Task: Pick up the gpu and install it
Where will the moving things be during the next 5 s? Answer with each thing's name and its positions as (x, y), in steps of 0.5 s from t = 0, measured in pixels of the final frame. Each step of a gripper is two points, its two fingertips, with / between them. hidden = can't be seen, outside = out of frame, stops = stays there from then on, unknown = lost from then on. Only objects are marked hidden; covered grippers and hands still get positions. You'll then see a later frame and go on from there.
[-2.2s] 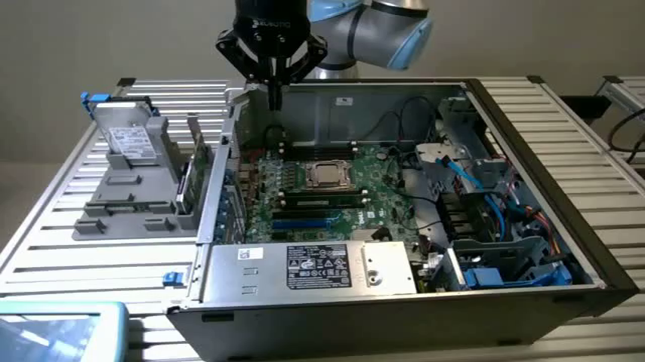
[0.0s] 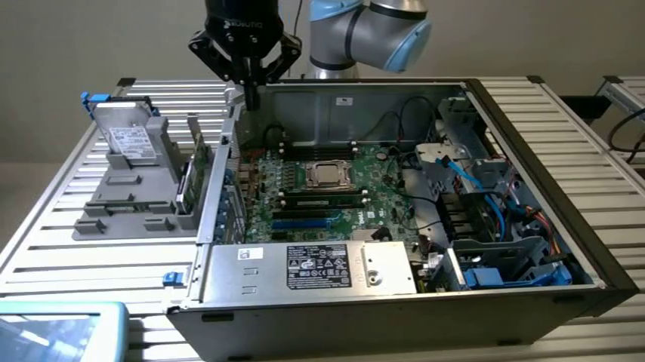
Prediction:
gripper: (253, 104)/(252, 104) (246, 105)/(245, 105) (233, 106)/(232, 106) (216, 106)/(215, 106) (199, 107)/(198, 107) (183, 108)/(182, 108) (169, 109)/(167, 109) (166, 107)/(165, 107) (160, 107)/(158, 107) stops

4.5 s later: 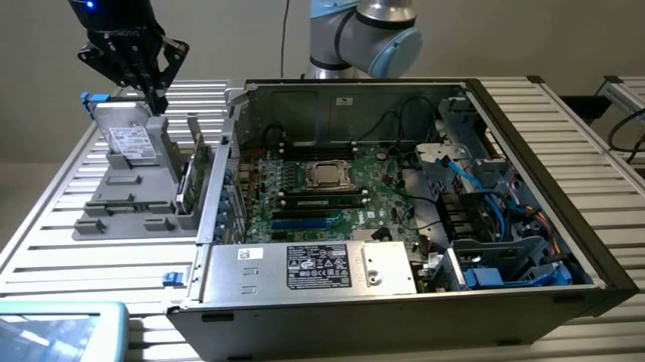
gripper: (160, 107)/(158, 107) (160, 107)/(158, 107) (161, 107)/(157, 107) (168, 107)/(150, 106) (166, 107)/(142, 107) (163, 113)/(139, 113) (165, 121)/(142, 122) (171, 126)/(148, 126) (175, 131)/(152, 131) (177, 135)/(155, 135) (180, 137)/(158, 137)

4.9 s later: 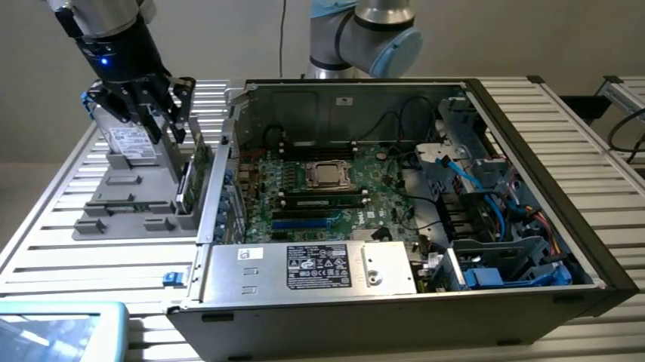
gripper: (179, 136)/(157, 136) (181, 139)/(159, 139) (185, 143)/(158, 143) (186, 148)/(160, 148) (188, 153)/(161, 153) (189, 154)/(163, 154) (190, 160)/(165, 160) (192, 163)/(166, 163) (193, 167)/(168, 167) (195, 170)/(171, 171) (198, 174)/(174, 174)

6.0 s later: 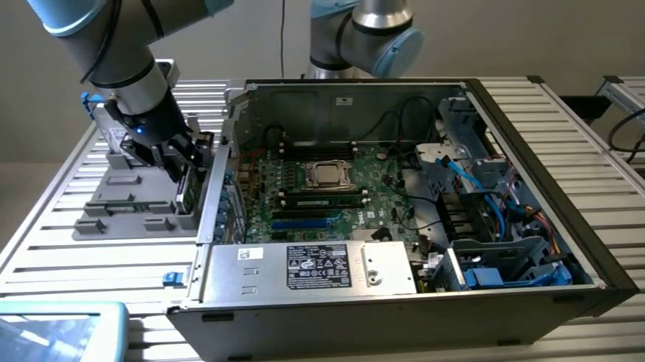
green graphics card: (192, 176) (192, 176) (192, 176) (192, 176) (192, 176) (192, 177) (191, 178) (190, 178) (189, 175) (187, 168) (183, 159)
gripper: (200, 175)/(176, 175) (201, 175)/(177, 175) (201, 175)/(176, 175) (201, 176)/(176, 176) (201, 177)/(177, 177) (201, 177)/(177, 177) (195, 177)/(184, 177) (195, 177)/(184, 177) (193, 174)/(182, 174) (191, 166)/(180, 166) (188, 157)/(176, 157)

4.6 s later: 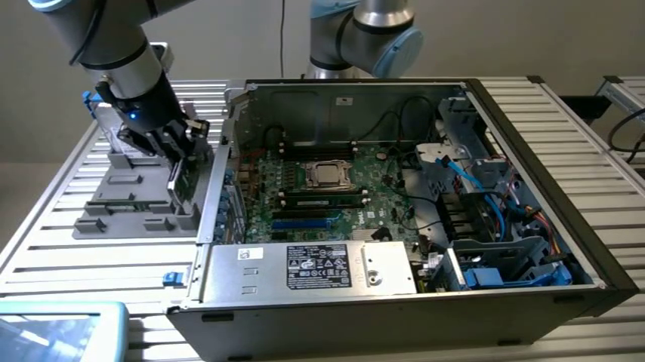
green graphics card: (186, 167) (183, 157) (179, 147) (175, 137) (171, 126) (167, 114) (163, 102) (163, 90) (166, 83) (176, 82) (188, 81)
gripper: (190, 165)/(179, 165) (187, 155)/(175, 155) (183, 145)/(171, 145) (179, 133)/(167, 133) (175, 121)/(162, 121) (170, 109)/(157, 109) (166, 97)/(153, 97) (166, 84)/(152, 84) (167, 73)/(152, 73) (176, 72)/(161, 71) (194, 72)/(179, 72)

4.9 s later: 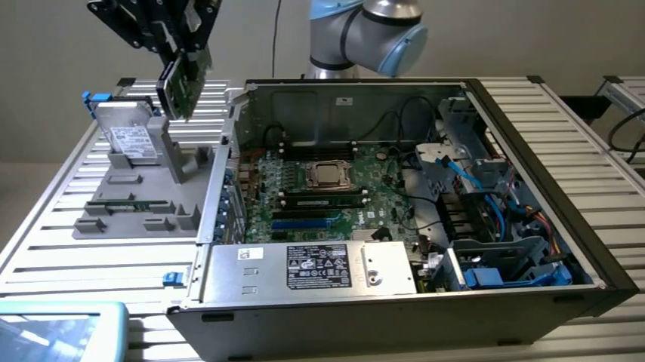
green graphics card: (184, 81) (200, 81) (216, 82) (233, 82) (250, 83) (267, 84) (284, 85) (307, 89) (329, 96) (347, 102) (356, 108)
gripper: (190, 72)/(175, 72) (207, 72)/(191, 72) (222, 72)/(207, 72) (239, 73)/(224, 72) (257, 73)/(242, 72) (275, 73)/(260, 72) (293, 75)/(278, 74) (311, 81)/(296, 80) (335, 90)/(320, 89) (352, 96)/(337, 95) (358, 99)/(344, 98)

